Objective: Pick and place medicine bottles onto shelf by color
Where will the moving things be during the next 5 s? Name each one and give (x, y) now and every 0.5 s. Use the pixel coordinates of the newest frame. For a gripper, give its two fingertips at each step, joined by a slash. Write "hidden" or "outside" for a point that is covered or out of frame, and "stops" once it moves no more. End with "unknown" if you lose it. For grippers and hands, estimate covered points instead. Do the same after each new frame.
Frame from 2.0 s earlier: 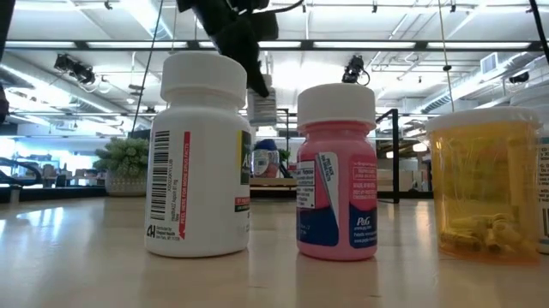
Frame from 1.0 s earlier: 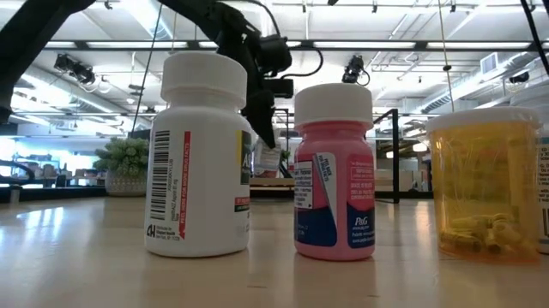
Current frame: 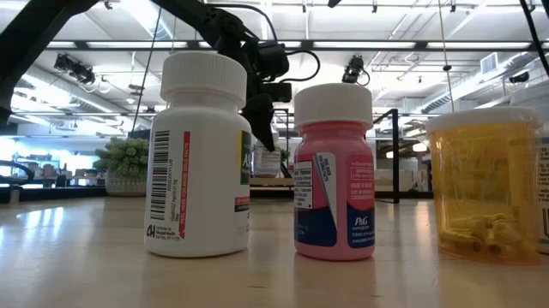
robot's left gripper: (272, 150)/(273, 149) (272, 150)/(273, 149) (268, 129)/(269, 125) (277, 65)/(283, 54) (247, 3)/outside outside outside outside outside outside outside
robot's right gripper: outside/(331, 8) outside/(331, 8) outside/(334, 7) outside outside outside/(270, 8) outside outside outside/(244, 35) (216, 8)/(215, 70) (211, 53)/(215, 100)

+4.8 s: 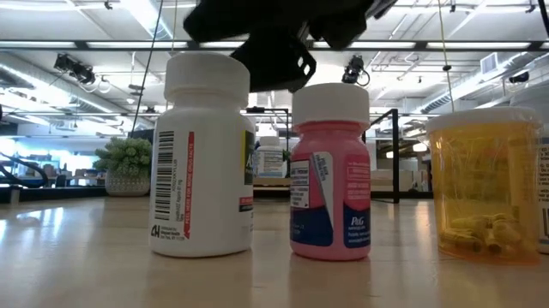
white aspirin bottle: (203, 156) (205, 156) (200, 149) (190, 120) (236, 112) (269, 110) hidden hidden hidden hidden hidden
robot's left gripper: outside outside outside outside outside outside outside outside (161, 1)/outside stops
robot's right gripper: (205, 36)/(209, 92) (219, 69)/(221, 108) (218, 74)/(221, 104) (187, 63)/(211, 88) (228, 81)/(249, 88) (261, 84)/(280, 88) (295, 105)/(312, 104) (288, 135)/(305, 136) (295, 146)/(313, 146) (296, 150)/(315, 152) (293, 151)/(314, 152)

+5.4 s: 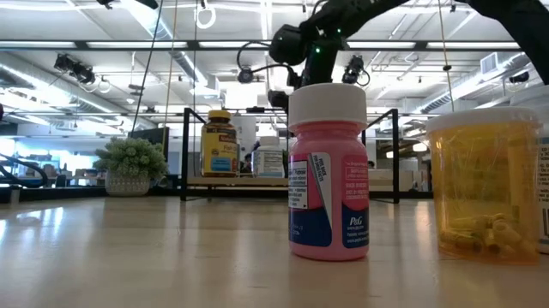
pink bottle with white cap: (329, 172) (329, 172) (329, 172) (329, 172) (329, 172) (328, 172) (328, 172) (327, 172) (322, 167) (305, 139) (287, 111)
robot's left gripper: (158, 7)/outside (159, 6)/outside outside outside outside outside outside outside outside outside outside
robot's right gripper: (292, 137)/(313, 139) (277, 88)/(297, 96) outside outside/(246, 2) (307, 25)/(310, 73) (332, 49)/(316, 92) (378, 112)/(344, 137) (332, 110)/(321, 131) (323, 118)/(320, 130) (272, 109)/(288, 116) (278, 96)/(293, 99)

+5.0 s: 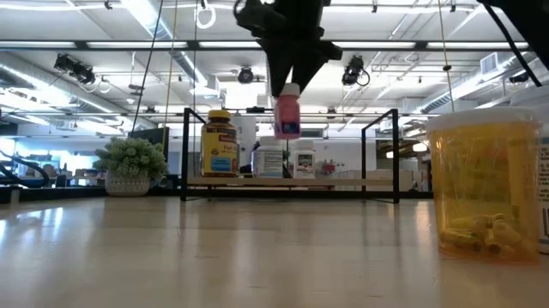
pink bottle with white cap: (287, 111) (299, 123) (311, 135) (308, 144) (309, 151) (309, 154) (309, 157) stops
robot's right gripper: (278, 96)/(293, 99) (296, 105)/(302, 108) (303, 121)/(308, 124) (304, 132)/(309, 134) (305, 138)/(309, 140) (305, 141)/(309, 142) (302, 139)/(305, 141) (301, 131)/(308, 134) (320, 120)/(328, 126) (339, 77)/(345, 92) outside/(420, 42)

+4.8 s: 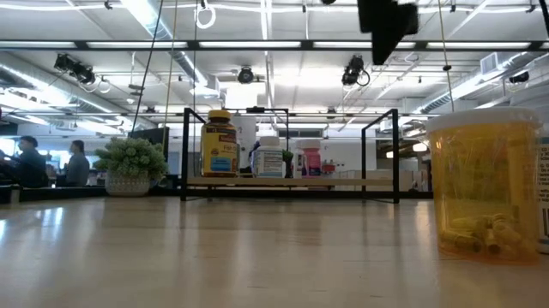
white bottle with blue-bordered label: (546, 170) (546, 170) (546, 170) (546, 170) (542, 170) (495, 153) (396, 115) (362, 117) (354, 133) (349, 149) (343, 158)
robot's left gripper: outside outside outside outside outside outside outside outside (164, 2)/outside (179, 4)/outside (181, 6)/outside
robot's right gripper: (370, 34)/(380, 64) outside outside/(533, 89) outside/(514, 132) outside/(514, 129) (523, 106)/(492, 119) (379, 89)/(389, 97) (354, 101)/(365, 105) (339, 118)/(349, 120) (341, 141)/(347, 141) (336, 146)/(342, 147)

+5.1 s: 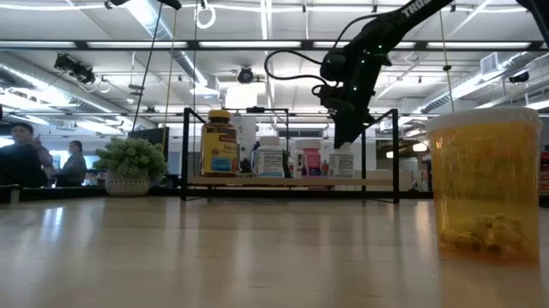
amber pill bottle: (486, 185) (486, 185) (486, 185) (486, 185) (486, 185) (486, 185) (486, 185) (486, 185) (483, 184) (470, 177) (510, 211)
robot's left gripper: (181, 7)/outside (181, 7)/outside (181, 7)/outside (181, 6)/outside (182, 5)/outside outside outside outside stops
robot's right gripper: (336, 149)/(342, 151) (339, 150)/(346, 150) (339, 151)/(347, 150) (330, 123)/(339, 124) (330, 97)/(338, 103) (341, 52)/(357, 72) (348, 18)/(394, 61) outside/(484, 45) outside/(426, 59) (510, 63)/(447, 130) (460, 43)/(421, 104)

